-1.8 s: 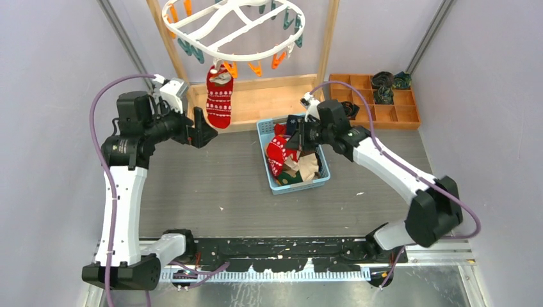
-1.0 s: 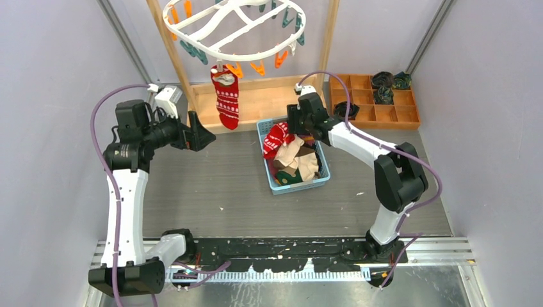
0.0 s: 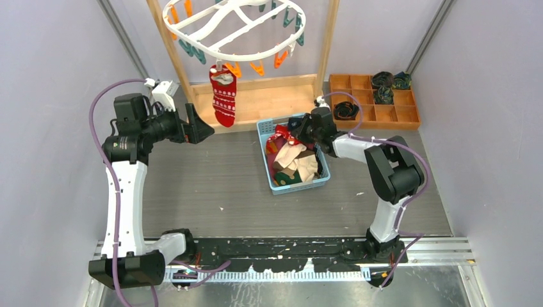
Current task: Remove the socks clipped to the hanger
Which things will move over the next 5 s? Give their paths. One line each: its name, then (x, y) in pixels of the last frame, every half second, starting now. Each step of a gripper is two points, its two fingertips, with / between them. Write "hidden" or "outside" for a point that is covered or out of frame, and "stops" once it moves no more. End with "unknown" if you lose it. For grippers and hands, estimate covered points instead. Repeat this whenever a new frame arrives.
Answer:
red patterned sock: (283, 138) (281, 139) (279, 142) (279, 145) stops
right gripper: (290, 130)/(295, 136) (275, 117)/(281, 126) (279, 142)/(284, 147) (271, 145)/(277, 149) (263, 147)/(270, 151) (255, 142)/(263, 147) (248, 134)/(257, 141) (240, 127)/(251, 135) (232, 119)/(245, 129) (224, 112)/(239, 124) (220, 106)/(236, 119)

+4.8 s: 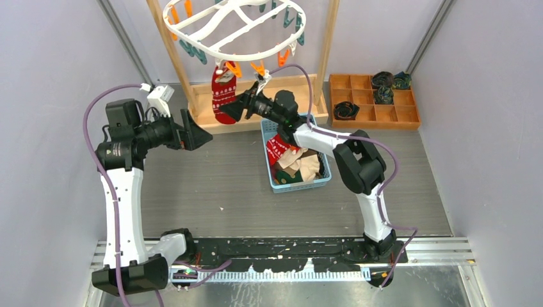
red Santa sock: (224, 94) (224, 96) (224, 98) (225, 100) (225, 103) (225, 105) (225, 107) (225, 109) (226, 111) stops
left gripper: (212, 137)/(185, 109) (214, 136)/(188, 110) (215, 135)/(192, 111) (217, 133)/(195, 112) (218, 132)/(199, 112) (220, 131)/(202, 113) (221, 129)/(206, 114) (223, 128)/(209, 114) (225, 127)/(213, 115) (226, 125)/(216, 116) (228, 124)/(220, 116)
right gripper: (220, 108)/(236, 120) (220, 104)/(235, 116) (220, 100)/(235, 112) (221, 97)/(235, 108) (221, 93)/(234, 104) (222, 89)/(234, 100) (222, 86)/(233, 96) (222, 82)/(233, 92) (223, 78)/(232, 88) (223, 75)/(232, 84) (223, 71)/(232, 80)

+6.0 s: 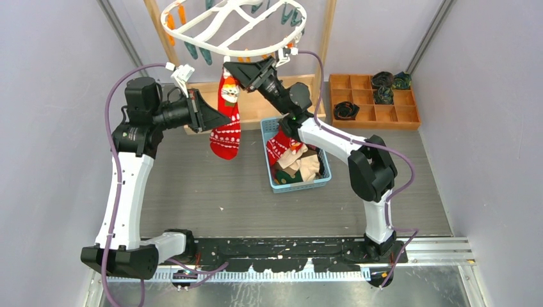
red Santa sock: (227, 120) (226, 120) (224, 123) (223, 124) (222, 125) (221, 125) (220, 125) (219, 125) (218, 126) (217, 144) (214, 152)
left gripper: (231, 121)/(227, 118) (231, 122)/(226, 119) (229, 127)/(225, 123) (227, 131)/(223, 127) (226, 134)/(222, 130) (226, 131)/(221, 128) (225, 131)/(221, 128) (223, 131)/(219, 127) (222, 132)/(218, 128) (222, 136)/(218, 132) (220, 143)/(216, 139)
right gripper: (224, 64)/(231, 72) (224, 62)/(230, 70) (226, 66)/(232, 74) (226, 66)/(232, 75) (228, 74)/(236, 85) (232, 92)/(246, 111) (214, 69)/(225, 87) (211, 59)/(220, 73) (212, 58)/(219, 70) (215, 64)/(223, 76) (218, 89)/(234, 108)

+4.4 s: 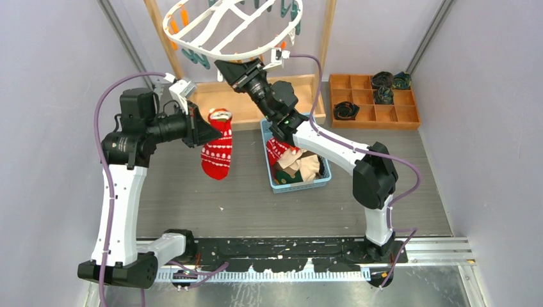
red Santa sock: (217, 143) (214, 152) (214, 156) (218, 162) (235, 176) (281, 176) (294, 166) (293, 159) stops
left gripper: (222, 135)/(218, 131) (221, 142)/(216, 138) (221, 148)/(216, 144) (226, 151)/(217, 141) (230, 154)/(205, 119) (213, 139)/(188, 106) (206, 142)/(186, 110) (204, 147)/(186, 115) (202, 148)/(184, 116) (199, 145)/(181, 114) (198, 143)/(179, 112)
right gripper: (215, 62)/(222, 73) (215, 79)/(230, 98) (230, 130)/(239, 151) (233, 147)/(223, 169) (241, 163)/(239, 168) (287, 163)/(285, 167) (297, 146)/(299, 151) (289, 132)/(298, 139) (286, 133)/(296, 140) (287, 148)/(293, 152) (291, 145)/(297, 150)

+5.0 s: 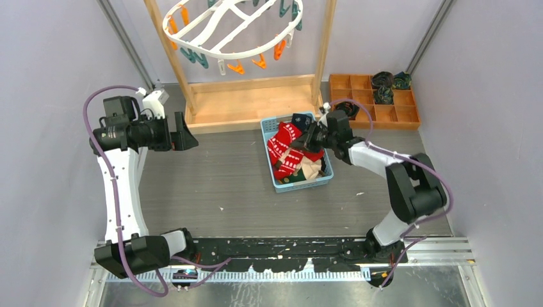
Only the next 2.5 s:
left gripper: (198, 143)/(179, 112) (199, 148)/(182, 120) (208, 151)/(192, 130) (209, 150)/(195, 135) (214, 152)/(202, 140) (218, 153)/(209, 144)
right gripper: (291, 144)/(298, 149) (288, 132)/(305, 143) (343, 125)/(357, 134) (363, 130)/(397, 146) (365, 132)/(402, 148) (365, 134)/(401, 148)

